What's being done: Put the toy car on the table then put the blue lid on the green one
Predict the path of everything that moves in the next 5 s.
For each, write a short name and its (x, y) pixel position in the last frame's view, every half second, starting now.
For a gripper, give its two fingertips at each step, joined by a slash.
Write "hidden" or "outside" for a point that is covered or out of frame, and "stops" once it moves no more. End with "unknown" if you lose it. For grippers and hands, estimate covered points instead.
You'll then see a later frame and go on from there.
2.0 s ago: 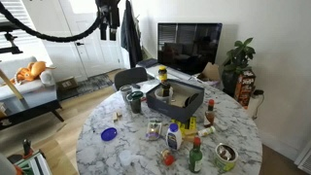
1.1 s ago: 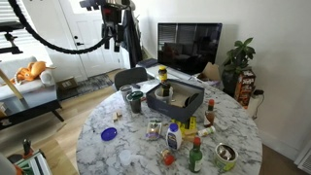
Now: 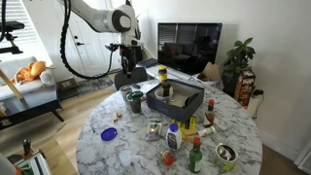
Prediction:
gripper: (130, 78)/(125, 75) (131, 85)/(126, 80) (132, 91)/(128, 86) (133, 94)/(130, 88) (134, 95)/(131, 90) (135, 97)/(132, 92) (136, 97)/(134, 93) (138, 97)/(136, 93) stops

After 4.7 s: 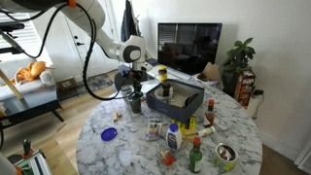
dark green toy car: (137, 94) (138, 90) (132, 100) (126, 111) (125, 117) (130, 121) (137, 127) (139, 126) stops
gripper: (137, 96)/(136, 94) (139, 92)/(138, 91) (132, 91)/(131, 88) (124, 112)/(122, 109) (124, 117)/(123, 114) (130, 122)/(129, 119) (137, 128)/(135, 125) (139, 127)/(137, 123) (131, 129)/(126, 119) (124, 133)/(116, 124) (122, 132)/(114, 124)

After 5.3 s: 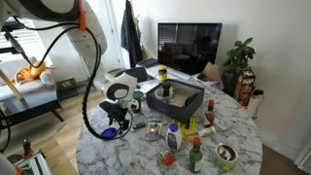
gripper: (121, 134)/(111, 126) (121, 136)/(111, 129) (121, 137)/(110, 129) (120, 136)/(109, 129) (118, 137)/(111, 133) (114, 135)/(113, 134) (113, 135)/(112, 135) (114, 133)/(113, 133) (118, 136)/(110, 132) (117, 136)/(111, 132) (113, 135)/(111, 133)

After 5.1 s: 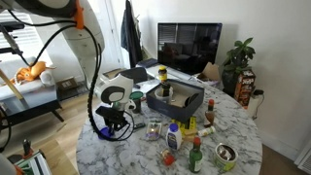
round blue lid: (106, 133) (106, 133) (106, 131) (108, 127) (113, 115) (118, 102) (124, 92) (127, 89) (129, 89) stops
gripper: (113, 135)/(110, 133) (113, 134)/(109, 133) (112, 135)/(112, 135) (113, 133)/(113, 133) (115, 126)/(115, 126) (122, 107)/(121, 107) (128, 96)/(128, 96) (130, 92)/(130, 92) (132, 93)/(132, 93) stops

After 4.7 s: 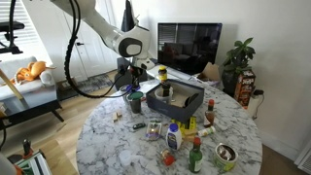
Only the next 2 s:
round blue lid: (131, 88) (132, 90) (134, 92) (134, 93) (135, 94)

